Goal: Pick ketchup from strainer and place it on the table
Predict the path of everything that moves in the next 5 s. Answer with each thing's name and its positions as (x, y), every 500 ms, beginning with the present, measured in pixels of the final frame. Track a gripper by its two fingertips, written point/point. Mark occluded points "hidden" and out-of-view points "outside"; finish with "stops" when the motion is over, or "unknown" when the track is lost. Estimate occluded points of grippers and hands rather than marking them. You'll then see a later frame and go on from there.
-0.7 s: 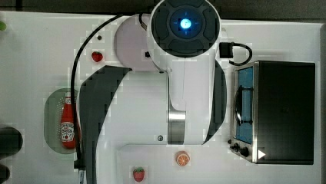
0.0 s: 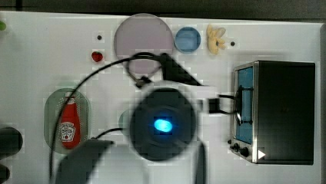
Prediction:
red ketchup bottle: (70, 121) (70, 121) (70, 121) (70, 121) (70, 121) (70, 121) (70, 121) (61, 115) (81, 90) (101, 65) hidden
gripper: (176, 111)/(150, 88) (99, 107)/(69, 98) (46, 121)/(15, 121) (61, 127)/(34, 128) (74, 131)/(50, 131) (79, 133)/(58, 132) (76, 131)/(61, 131) (55, 131)/(37, 128) (34, 113)/(13, 108) (92, 84)/(74, 75) (167, 74)/(151, 63)

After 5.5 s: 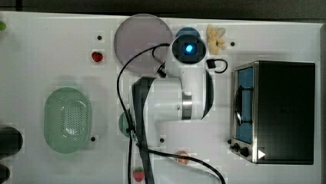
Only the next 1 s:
gripper: (185, 90)/(170, 81) (172, 109)/(155, 101) (177, 105)/(156, 97)

